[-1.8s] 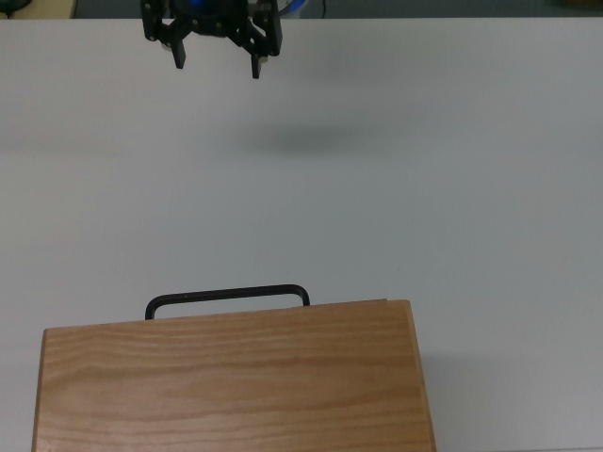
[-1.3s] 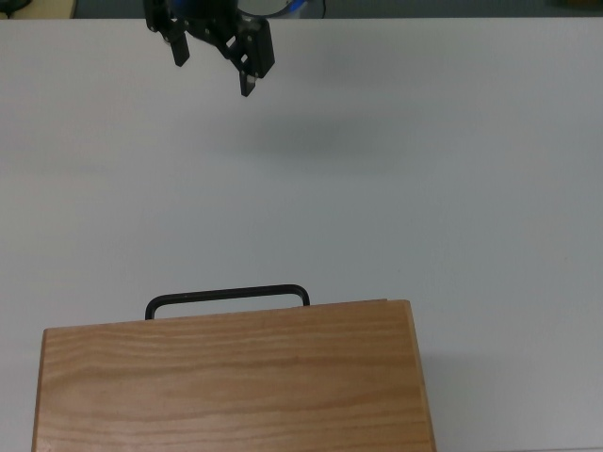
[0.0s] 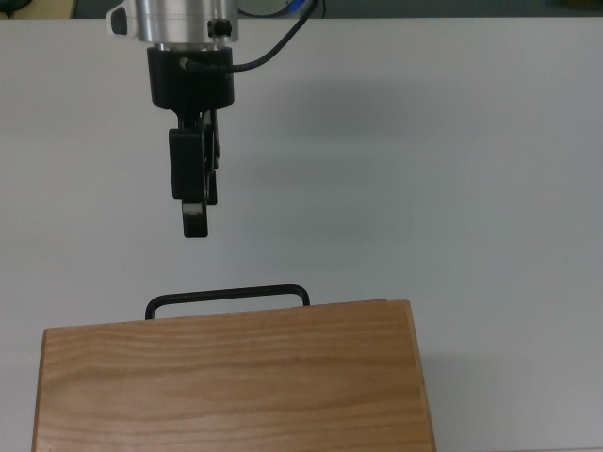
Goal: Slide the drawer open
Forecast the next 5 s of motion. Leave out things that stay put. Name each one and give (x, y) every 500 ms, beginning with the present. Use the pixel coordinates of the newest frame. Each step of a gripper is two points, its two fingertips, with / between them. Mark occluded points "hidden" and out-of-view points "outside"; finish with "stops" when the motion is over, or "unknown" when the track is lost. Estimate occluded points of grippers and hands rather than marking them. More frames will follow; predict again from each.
wooden drawer with black handle: (236, 421) (236, 421) (236, 421) (236, 421) (236, 420) (236, 417) (235, 387) (233, 344) (232, 321) (232, 303) (231, 283)
gripper: (200, 203)/(189, 233) (203, 237)/(189, 260) (231, 265)/(223, 291) (232, 288)/(226, 310) (222, 307)/(220, 313) (223, 307)/(221, 312) (223, 278)/(222, 283) (224, 237)/(223, 241) (226, 218)/(225, 222) (236, 203)/(235, 208) (239, 197)/(239, 202)

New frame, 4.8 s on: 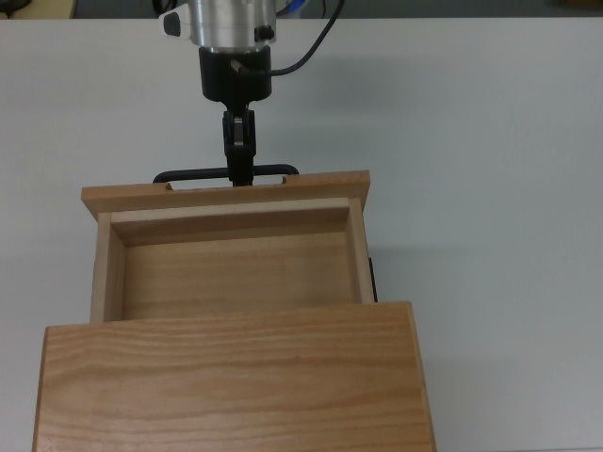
wooden drawer with black handle: (232, 290) (231, 273) (230, 253) (229, 228) (229, 217) stops
gripper: (240, 199)/(240, 205) (238, 178)/(237, 184) (235, 146)/(235, 152) (228, 117)/(227, 124) (223, 98)/(223, 103) (215, 83)/(212, 104) (201, 47)/(209, 92) (186, 12)/(229, 55) (173, 10)/(240, 30) (169, 13)/(239, 26) (172, 24)/(241, 33)

